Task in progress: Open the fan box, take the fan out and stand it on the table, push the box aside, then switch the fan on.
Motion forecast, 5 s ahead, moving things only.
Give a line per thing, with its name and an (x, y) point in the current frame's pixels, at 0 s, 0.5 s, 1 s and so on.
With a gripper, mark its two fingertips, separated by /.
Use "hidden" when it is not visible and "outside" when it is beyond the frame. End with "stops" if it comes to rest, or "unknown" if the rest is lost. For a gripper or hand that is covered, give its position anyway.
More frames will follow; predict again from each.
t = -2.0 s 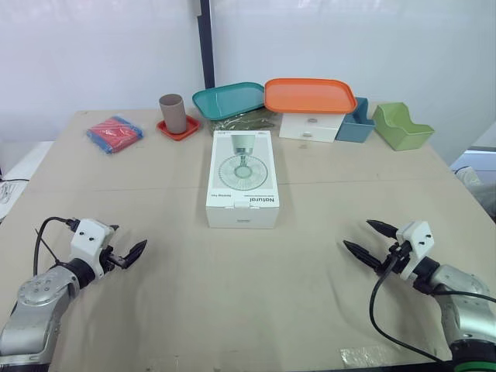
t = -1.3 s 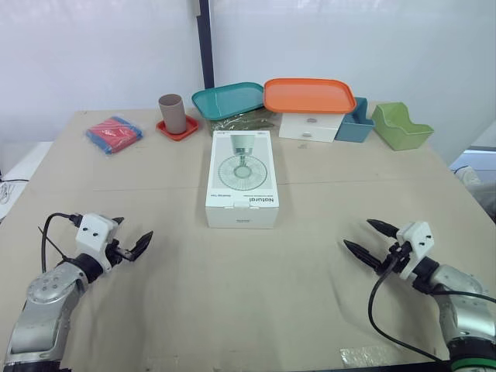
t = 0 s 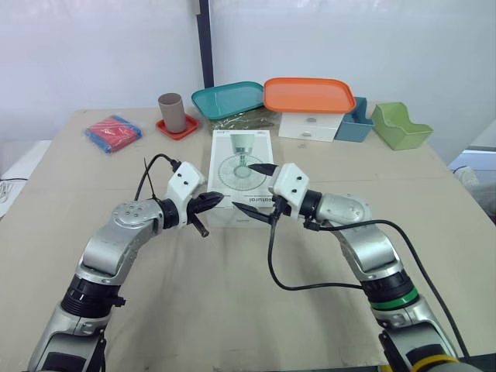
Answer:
white cardboard fan box: (243, 179) (243, 179) (243, 179) (229, 172) (229, 173) stops
left gripper: (224, 196)/(220, 194) (224, 196)/(220, 194) (223, 196)/(220, 194) (224, 197)/(221, 195) (222, 198)/(219, 195) (217, 198)/(214, 195) (215, 197)/(212, 195) (210, 196)/(207, 194) (197, 191)/(194, 190) (193, 182)/(190, 181) (189, 173)/(186, 171)
right gripper: (232, 202)/(247, 166) (235, 207)/(247, 171) (237, 209)/(248, 174) (243, 188)/(257, 150) (247, 174)/(266, 139) (253, 229)/(262, 196) (260, 228)/(274, 200) (253, 249)/(262, 214) (246, 246)/(254, 209) (248, 214)/(253, 191) (249, 181)/(252, 172)

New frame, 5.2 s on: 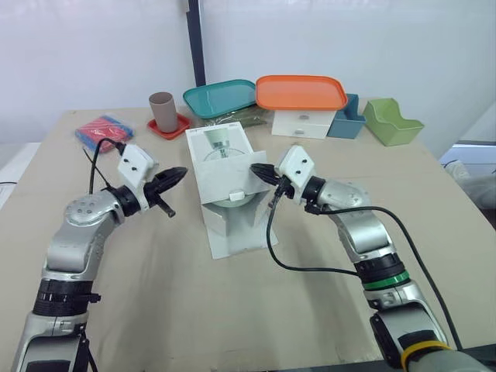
white cardboard fan box: (229, 176) (229, 176) (229, 176) (228, 176) (227, 175) (226, 174) (225, 174) (217, 177) (211, 180) stops
mint green desk fan: (227, 175) (227, 175) (227, 175) (227, 175) (225, 174) (224, 173) (223, 173) (215, 175) (210, 177) stops
left gripper: (188, 170)/(184, 167) (199, 170)/(196, 167) (208, 176)/(205, 174) (212, 180)/(209, 178) (212, 181)/(209, 178) (211, 181)/(208, 178) (209, 181)/(206, 179) (204, 183)/(201, 180) (200, 184)/(197, 182) (201, 185)/(198, 183) (204, 186)/(201, 184)
right gripper: (250, 167)/(252, 164) (245, 174)/(247, 171) (243, 180)/(245, 177) (247, 194)/(249, 191) (266, 206)/(268, 203) (280, 191)/(282, 188) (268, 188)/(271, 185) (254, 197)/(257, 194) (245, 201)/(247, 199) (244, 200)/(246, 197) (244, 183)/(246, 181)

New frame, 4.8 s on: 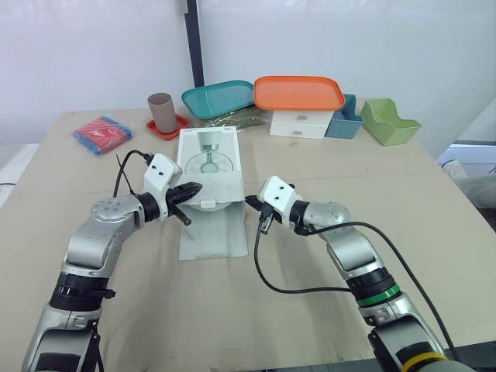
left gripper: (203, 185)/(200, 183) (206, 187)/(203, 185) (206, 191)/(203, 188) (211, 203)/(208, 201) (190, 225)/(186, 223) (159, 213)/(155, 211) (165, 197)/(162, 195) (171, 200)/(168, 197) (179, 205)/(175, 203) (187, 215)/(184, 216) (196, 224)/(193, 228)
right gripper: (244, 199)/(246, 197) (243, 159)/(246, 156) (225, 184)/(227, 181) (225, 184)/(227, 181) (226, 185)/(228, 182) (226, 185)/(228, 182) stops

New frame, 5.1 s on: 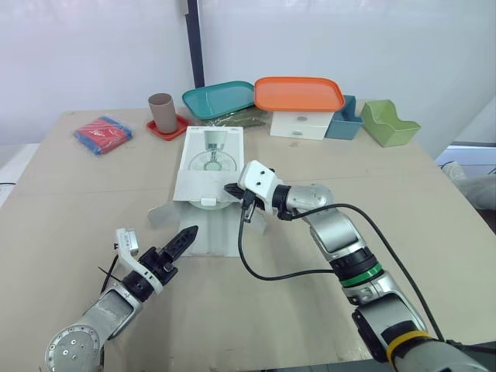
mint green desk fan: (212, 177) (212, 177) (212, 177) (212, 177) (212, 177) (212, 177) (213, 176) (213, 181) (211, 195) (210, 212) (209, 215)
left gripper: (198, 226)/(195, 230) (196, 211)/(195, 219) (200, 208)/(200, 214) (204, 206)/(203, 212) (207, 203)/(206, 209) (211, 199)/(210, 206) (215, 197)/(213, 204) (214, 205)/(212, 211) (211, 225)/(208, 229) (209, 250)/(206, 254) (212, 254)/(208, 258)

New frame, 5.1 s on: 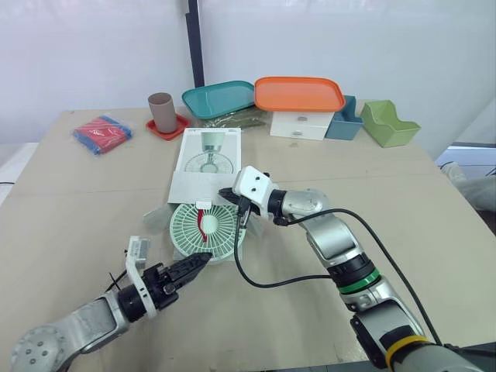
mint green desk fan: (209, 215) (204, 213) (203, 212) (205, 219) (207, 227) (208, 236) (208, 247) (207, 251) (205, 253) stops
left gripper: (212, 253)/(209, 257) (186, 242)/(180, 255) (177, 225)/(171, 242) (180, 231)/(173, 248) (184, 244)/(177, 260) (186, 256)/(179, 272) (187, 269)/(180, 279) (173, 268)/(164, 262) (155, 264)/(144, 240) (143, 266)/(134, 228) (155, 286)/(162, 254)
right gripper: (218, 192)/(220, 189) (216, 193)/(218, 190) (215, 193)/(217, 190) (215, 194)/(217, 190) (215, 194)/(217, 191) (214, 195)/(216, 191) (213, 195)/(216, 192) (228, 212)/(229, 202) (247, 233)/(246, 213) (263, 255)/(261, 224) (269, 278)/(265, 229)

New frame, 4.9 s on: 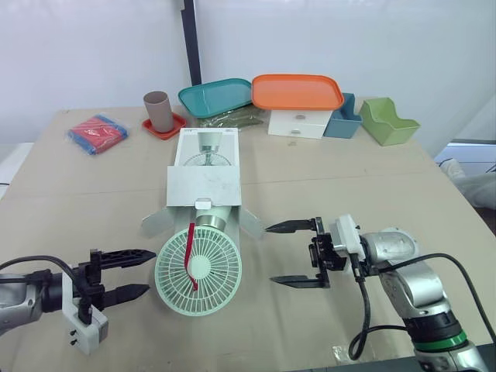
white cardboard fan box: (206, 181) (206, 181) (206, 182) (207, 182) (210, 182) (217, 182) (211, 176) (201, 166) stops
mint green desk fan: (203, 255) (203, 255) (205, 251) (206, 246) (209, 240) (203, 219) (169, 184) (115, 163) (72, 162) stops
left gripper: (150, 287)/(157, 254) (172, 283)/(184, 255) (175, 280)/(186, 250) (179, 277)/(188, 245) (184, 272)/(189, 238) (188, 242)/(173, 215) (164, 196)/(129, 188) (115, 172)/(78, 175) (73, 166)/(41, 172) (66, 164)/(37, 170) (68, 162)/(40, 169)
right gripper: (270, 279)/(265, 230) (268, 274)/(264, 226) (265, 269)/(263, 222) (262, 263)/(262, 218) (258, 257)/(261, 213) (255, 252)/(260, 209) (252, 252)/(258, 211) (246, 253)/(252, 213) (242, 252)/(247, 212) (239, 244)/(246, 206) (235, 236)/(245, 199)

